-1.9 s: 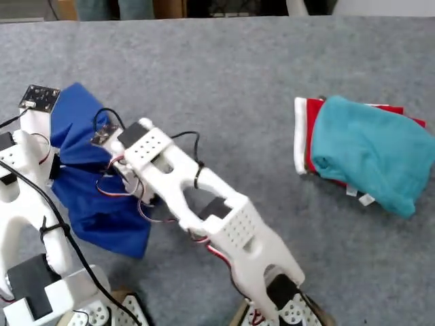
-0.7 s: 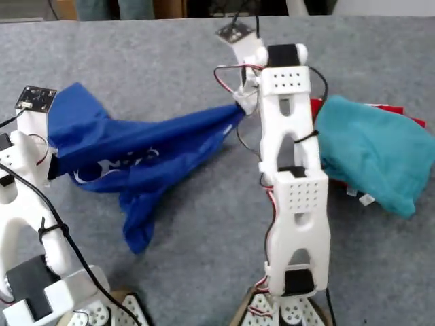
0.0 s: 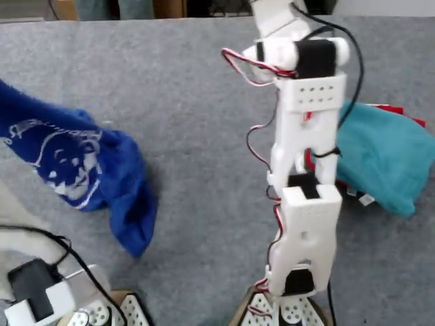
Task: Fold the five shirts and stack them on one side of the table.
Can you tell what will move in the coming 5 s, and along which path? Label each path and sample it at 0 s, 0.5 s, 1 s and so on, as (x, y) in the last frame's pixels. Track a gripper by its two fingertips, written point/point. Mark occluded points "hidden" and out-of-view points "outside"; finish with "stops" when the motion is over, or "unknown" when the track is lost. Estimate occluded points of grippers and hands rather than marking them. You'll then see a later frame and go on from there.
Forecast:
blue printed t-shirt: (75, 162) (92, 166) (123, 195) (137, 202) (139, 202) (156, 183) (177, 158) (194, 144) (201, 139) (189, 134) (176, 132)
left gripper: outside (24, 51)/(31, 46) (194, 185)/(204, 185) (146, 154)/(172, 146) (26, 226)/(43, 219) (21, 237)/(38, 230) (46, 223)/(66, 217) (127, 213)/(148, 209) (174, 196)/(185, 194) (130, 159)/(134, 157) (92, 131)/(98, 127)
right gripper: (272, 48)/(292, 44) (318, 37)/(340, 37) (362, 46)/(384, 47) (336, 50)/(359, 51) (174, 119)/(191, 109) (171, 121)/(183, 112) (214, 103)/(222, 99) (249, 100)/(255, 99) (263, 103)/(268, 103) (263, 104)/(268, 103) (259, 108)/(265, 106)

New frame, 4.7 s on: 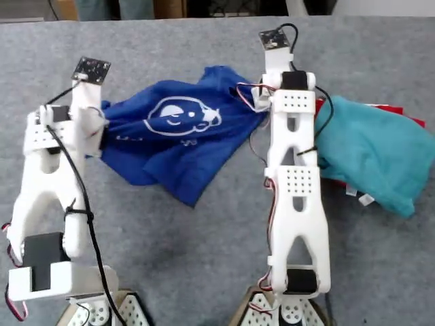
blue printed t-shirt: (180, 132) (174, 132) (170, 132) (170, 132) (170, 132) (170, 132) (170, 132) (170, 132) (170, 132) (154, 139) (133, 149)
left gripper: (101, 141)/(105, 138) (87, 124)/(94, 120) (95, 129)/(104, 124) (136, 165)/(147, 163) (177, 202)/(190, 202) (178, 203)/(189, 205) (184, 205)/(197, 208) (185, 208)/(198, 213) (185, 206)/(192, 207) (134, 205)/(140, 204) (70, 203)/(76, 201)
right gripper: (262, 105)/(268, 104) (257, 109)/(263, 107) (254, 111)/(260, 109) (254, 111)/(260, 109) (254, 111)/(260, 109) (254, 111)/(260, 109) (254, 111)/(260, 109) (254, 111)/(260, 109) (254, 111)/(260, 109) (244, 102)/(254, 98) (231, 90)/(247, 84)

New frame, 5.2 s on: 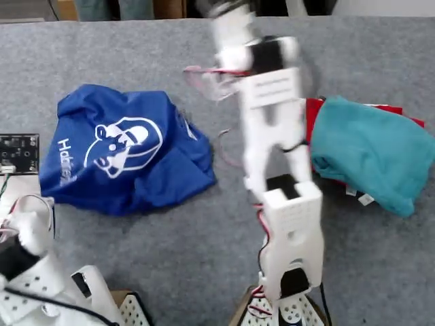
blue printed t-shirt: (125, 153) (125, 155) (124, 158) (124, 157) (125, 153) (178, 155) (265, 163) (217, 134) (169, 104) (167, 112) (170, 133)
left gripper: (45, 202)/(50, 200) (56, 211)/(61, 209) (67, 220)/(72, 218) (71, 224)/(76, 221) (69, 212)/(74, 209) (55, 168)/(61, 165) (35, 107)/(43, 105) (38, 76)/(45, 73) (40, 44)/(47, 42) (64, 78)/(70, 75) (79, 153)/(84, 151)
right gripper: (226, 85)/(245, 78) (204, 117)/(221, 110) (182, 150)/(198, 141) (181, 153)/(195, 145) (196, 137)/(204, 133) (272, 123)/(280, 119) (389, 109)/(401, 104) (324, 59)/(335, 57) (259, 10)/(269, 9) (239, 15)/(246, 12) (243, 98)/(249, 96)

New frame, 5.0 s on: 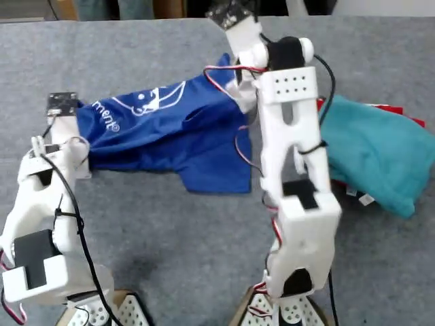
blue printed t-shirt: (170, 133) (163, 134) (179, 138) (199, 195) (172, 162) (142, 122) (154, 146) (158, 167) (156, 168) stops
left gripper: (79, 153)/(84, 151) (58, 138)/(64, 134) (17, 122)/(21, 119) (1, 196)/(5, 195) (7, 134)/(14, 132) (18, 76)/(24, 73) (43, 126)/(48, 123) (60, 183)/(66, 182) (63, 203)/(69, 202) (54, 206)/(64, 205) (38, 197)/(53, 191)
right gripper: (243, 98)/(249, 96) (256, 115)/(262, 113) (319, 75)/(328, 73) (406, 109)/(415, 105) (311, 11)/(321, 9) (258, 6)/(267, 6) (251, 67)/(259, 64) (243, 152)/(249, 148) (248, 191)/(255, 186) (247, 196)/(263, 177) (240, 172)/(266, 144)

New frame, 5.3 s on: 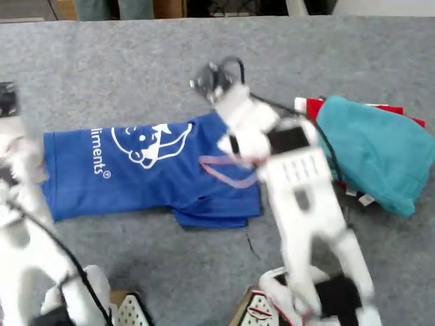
blue printed t-shirt: (156, 170) (156, 170) (167, 166) (161, 164) (149, 159) (145, 158) stops
left gripper: (33, 182)/(46, 173) (48, 160)/(58, 152) (43, 156)/(54, 147) (39, 141)/(49, 133) (56, 141)/(65, 134) (53, 134)/(61, 127) (59, 135)/(67, 128) (59, 133)/(66, 126) stops
right gripper: (231, 139)/(253, 126) (226, 132)/(238, 127) (245, 118)/(251, 115) (238, 108)/(250, 104) (238, 117)/(247, 113) (227, 127)/(235, 123) (207, 178)/(214, 173) (198, 187)/(205, 183) (191, 189)/(197, 185) (177, 212)/(183, 207) (183, 201)/(191, 195)

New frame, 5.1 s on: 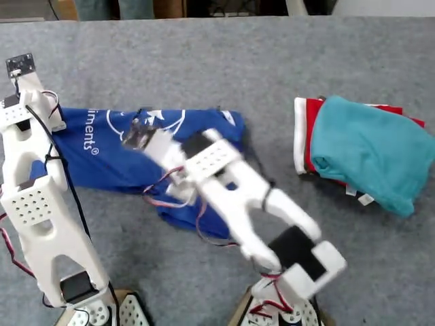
blue printed t-shirt: (143, 158) (143, 158) (142, 156) (142, 153) (140, 150) (137, 147) stops
right gripper: (185, 198)/(193, 192) (197, 223)/(206, 213) (201, 213)/(209, 204) (202, 190)/(209, 185) (198, 165)/(205, 161) (193, 141)/(201, 135) (192, 139)/(200, 133) (185, 154)/(193, 149) (176, 152)/(182, 147) (170, 143)/(177, 139) (164, 142)/(171, 137)

